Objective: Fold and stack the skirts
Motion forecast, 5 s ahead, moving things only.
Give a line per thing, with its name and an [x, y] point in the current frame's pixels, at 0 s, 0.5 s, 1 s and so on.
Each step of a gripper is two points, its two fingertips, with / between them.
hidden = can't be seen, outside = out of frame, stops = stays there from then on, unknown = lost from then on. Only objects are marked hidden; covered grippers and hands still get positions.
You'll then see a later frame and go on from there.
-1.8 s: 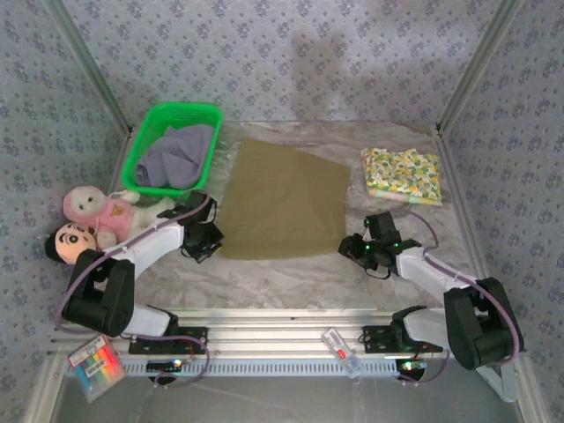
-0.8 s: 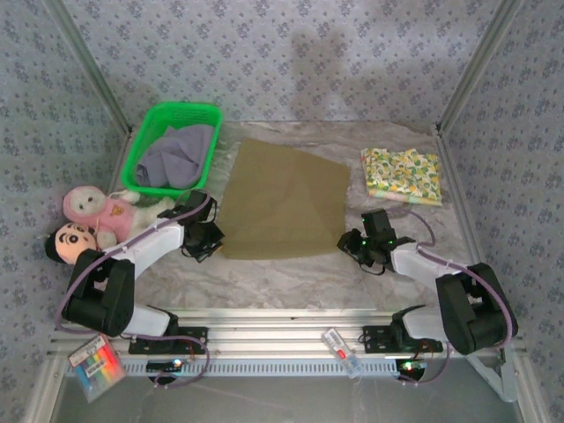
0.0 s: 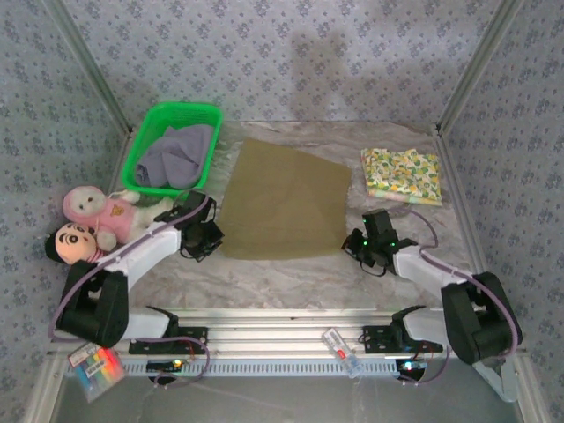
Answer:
olive green skirt: [283, 204] [281, 187] [282, 184] [284, 183] [285, 184] [285, 185] [285, 198] [285, 210] stops
robot's left gripper: [216, 246]/[217, 246] [210, 175]/[210, 175] [221, 151]/[222, 151] [226, 151]/[227, 151] [232, 153]/[258, 142] [251, 182]/[274, 169] [249, 200]/[271, 187] [228, 184]/[255, 173] [213, 192]/[242, 182] [223, 195]/[251, 186] [245, 182]/[270, 172]
robot's right gripper: [345, 246]/[345, 246] [358, 203]/[358, 204] [357, 178]/[357, 178] [353, 170]/[354, 172] [328, 148]/[348, 164] [305, 169]/[325, 182] [305, 193]/[327, 204] [319, 180]/[345, 190] [296, 186]/[322, 191] [306, 184]/[330, 194] [317, 180]/[342, 191]

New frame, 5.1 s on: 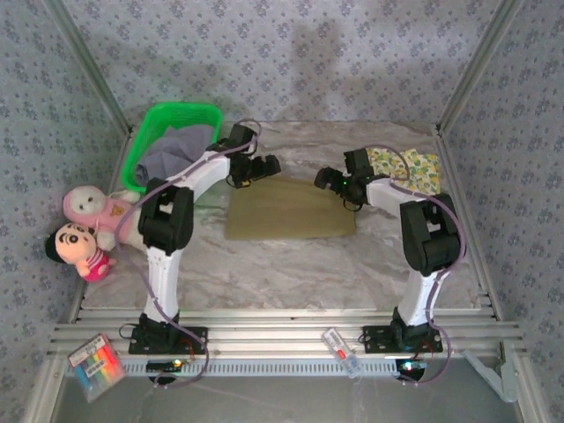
robot's left gripper: [251, 181]/[275, 171] [251, 181]/[275, 172] [267, 178]/[292, 166] [258, 214]/[279, 198] [257, 212]/[278, 197] [279, 196]/[303, 192] [288, 224]/[297, 223] [287, 226]/[296, 224] [287, 226]/[296, 224] [297, 203]/[305, 201] [303, 190]/[304, 190]
robot's right gripper: [320, 181]/[344, 192] [325, 182]/[348, 195] [333, 191]/[352, 203] [320, 225]/[321, 225] [340, 221]/[346, 227] [354, 214]/[374, 232] [340, 220]/[355, 239] [340, 218]/[354, 237] [341, 212]/[353, 229] [348, 229]/[348, 229] [346, 228]/[346, 228]

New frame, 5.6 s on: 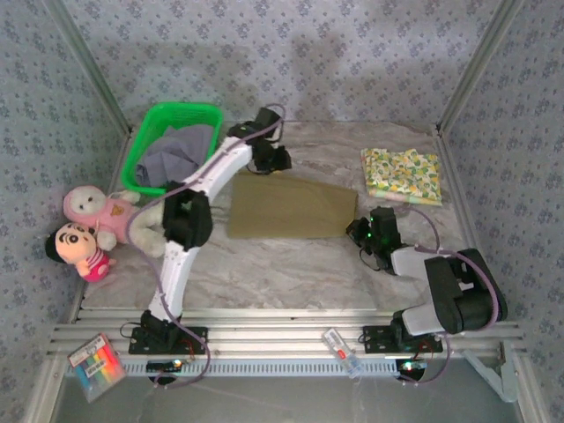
olive green skirt: [290, 206] [280, 205] [266, 202] [262, 203] [262, 204] [262, 204] [268, 212] [270, 219] stops
robot's left gripper: [279, 170]/[286, 168] [236, 220]/[243, 217] [240, 223]/[245, 220] [239, 222]/[244, 219] [224, 205]/[233, 200] [258, 206]/[265, 202] [251, 217]/[258, 213] [244, 213]/[253, 210] [241, 218]/[248, 215] [241, 218]/[245, 216] [236, 214]/[243, 212]
robot's right gripper: [349, 226]/[350, 227] [334, 200]/[335, 200] [258, 189]/[259, 189] [252, 207]/[254, 206] [270, 186]/[277, 185] [278, 178]/[278, 178] [298, 199]/[298, 199] [297, 203]/[308, 207] [280, 193]/[291, 193] [278, 196]/[279, 196] [281, 196]/[281, 196]

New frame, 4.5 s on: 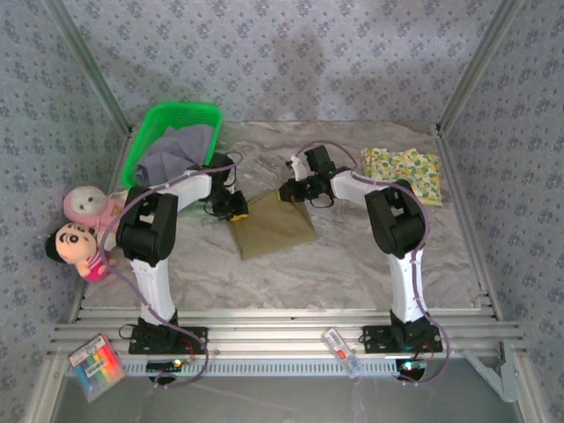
olive green skirt: [271, 225] [269, 222] [270, 220] [271, 217] [271, 217] [271, 217] [286, 213] [303, 207] [345, 182] [377, 160] [399, 162]
robot's left gripper: [241, 218]/[245, 216] [236, 214]/[243, 212] [258, 217]/[266, 213] [251, 223]/[261, 220] [252, 222]/[261, 219] [252, 222]/[261, 220] [252, 222]/[261, 220] [243, 218]/[266, 208] [233, 210]/[258, 196] stops
robot's right gripper: [278, 197]/[279, 197] [281, 196]/[281, 196] [285, 195]/[285, 195] [291, 190]/[310, 195] [290, 205]/[311, 214] [291, 208]/[308, 215] [286, 213]/[292, 216] [311, 208]/[312, 208] [358, 170]/[359, 170] [386, 141]/[387, 141] [414, 161]/[415, 162]

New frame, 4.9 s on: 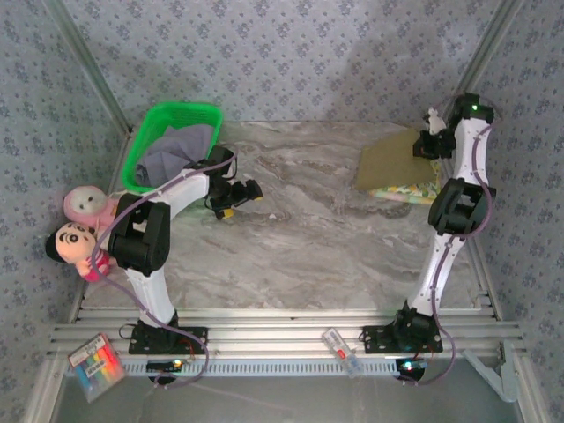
purple skirt: [176, 159] [176, 159] [176, 159] [176, 159] [176, 159] [176, 159] [176, 159] [177, 159] [185, 146] [228, 154] [286, 197]
robot's left gripper: [233, 213]/[258, 199] [232, 216]/[256, 202] [231, 217]/[255, 203] [228, 219]/[254, 206] [223, 215]/[248, 201] [196, 185]/[222, 170] [163, 166]/[187, 152] [171, 161]/[173, 161] [171, 114]/[172, 113] [261, 96]/[261, 96] [306, 169]/[306, 169]
robot's right gripper: [413, 155]/[414, 155] [415, 156]/[416, 156] [419, 160]/[428, 160] [401, 144]/[432, 141] [386, 186]/[412, 179] [391, 173]/[419, 165] [401, 157]/[428, 172] [411, 163]/[432, 183] [392, 167]/[410, 184] [371, 167]/[393, 179] [351, 169]/[374, 179]

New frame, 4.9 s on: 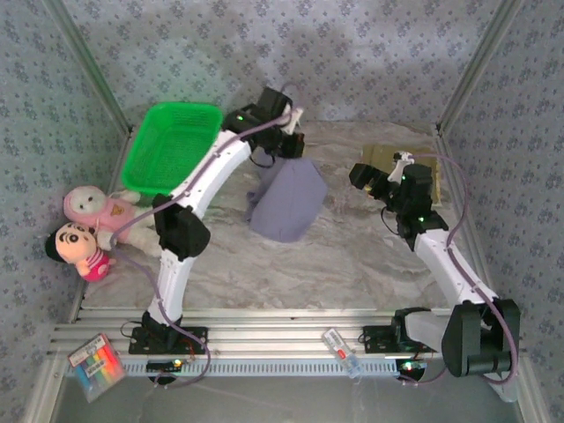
purple skirt: [285, 197] [288, 199] [290, 201] [290, 201] [291, 203] [293, 204] [293, 203] [291, 201] [288, 192] [278, 168] [257, 169]
robot's left gripper: [300, 152]/[300, 152] [297, 199]/[300, 199] [239, 192]/[265, 185] [219, 207]/[242, 191] [242, 203]/[256, 194] [259, 206]/[268, 202] [265, 202]/[265, 201] [264, 201]/[264, 201] [246, 164]/[246, 163] [242, 101]/[243, 100] [203, 71]/[203, 71]
robot's right gripper: [354, 168]/[377, 178] [327, 184]/[350, 192] [301, 189]/[328, 187] [272, 199]/[286, 190] [315, 206]/[316, 206] [321, 209]/[322, 209] [306, 198]/[320, 191] [304, 210]/[318, 197] [311, 183]/[312, 183] [314, 140]/[315, 139] [312, 132]/[312, 132]

